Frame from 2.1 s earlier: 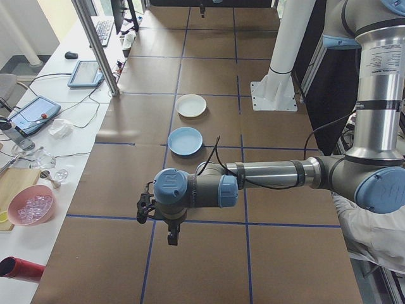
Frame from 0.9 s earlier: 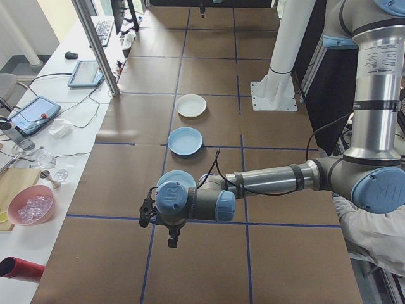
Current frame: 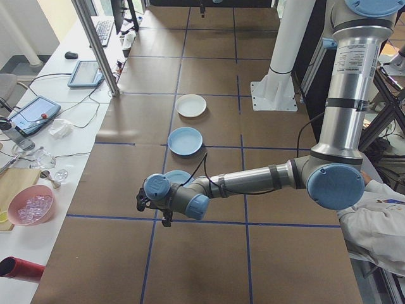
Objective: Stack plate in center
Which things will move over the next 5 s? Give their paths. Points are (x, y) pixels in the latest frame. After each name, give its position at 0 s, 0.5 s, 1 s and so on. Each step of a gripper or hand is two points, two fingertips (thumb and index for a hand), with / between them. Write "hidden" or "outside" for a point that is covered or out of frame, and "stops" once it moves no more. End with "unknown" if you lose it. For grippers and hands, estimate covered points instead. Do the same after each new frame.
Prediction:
light blue plate: (177, 186) (177, 186) (177, 186) (178, 186) (183, 181) (183, 171) (179, 156) (180, 145) (180, 135) stops
left gripper: (166, 226)/(168, 219) (168, 220)/(170, 212) (169, 218)/(171, 212) (170, 217)/(171, 211) (173, 212)/(174, 207) (172, 201)/(173, 196) (168, 183)/(169, 179) (169, 168)/(170, 164) (170, 153)/(172, 150) (173, 152)/(174, 149) (175, 154)/(176, 150)

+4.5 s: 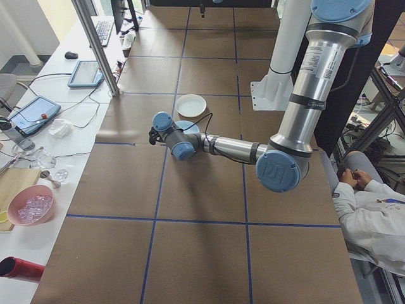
left gripper: (173, 152)/(175, 149) (175, 154)/(176, 150) (176, 155)/(177, 152) (176, 157)/(178, 152) (176, 157)/(177, 152) (175, 156)/(177, 151) (174, 155)/(176, 149) (175, 149)/(177, 143) (177, 137)/(179, 132) (180, 126)/(181, 121) (181, 118)/(183, 114)

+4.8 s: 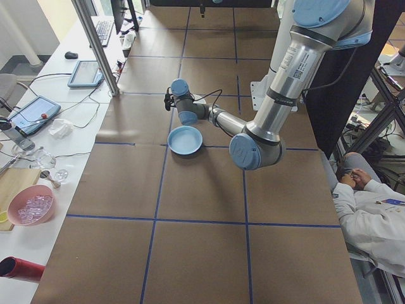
white plate: (190, 106) (190, 105) (190, 105) (190, 105) (187, 112) (182, 121) (182, 129) (184, 135) (184, 136) stops
left gripper: (181, 118)/(182, 114) (182, 118)/(183, 114) (183, 117)/(184, 113) (185, 116)/(185, 113) (182, 125)/(182, 122) (178, 136)/(179, 133) (179, 145)/(180, 141) (181, 151)/(182, 147) (180, 152)/(181, 148) (179, 152)/(180, 148) (178, 154)/(179, 149)
hand on the left: (347, 175)/(352, 177) (344, 172)/(350, 174) (341, 169)/(347, 171) (338, 166)/(344, 168) (338, 167)/(344, 169) (339, 168)/(345, 170) (341, 169)/(347, 170) (343, 169)/(350, 170) (344, 168)/(351, 169) stops

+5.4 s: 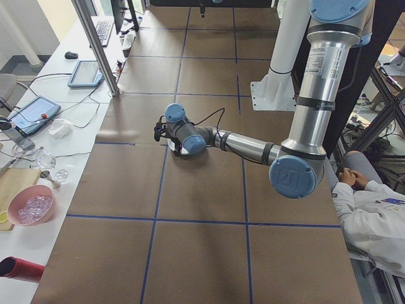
left gripper: (177, 156)/(178, 149) (159, 171)/(161, 165) (163, 193)/(164, 186) (169, 216)/(170, 208) (175, 238)/(176, 230) (174, 242)/(175, 235) (173, 246)/(174, 239) stops

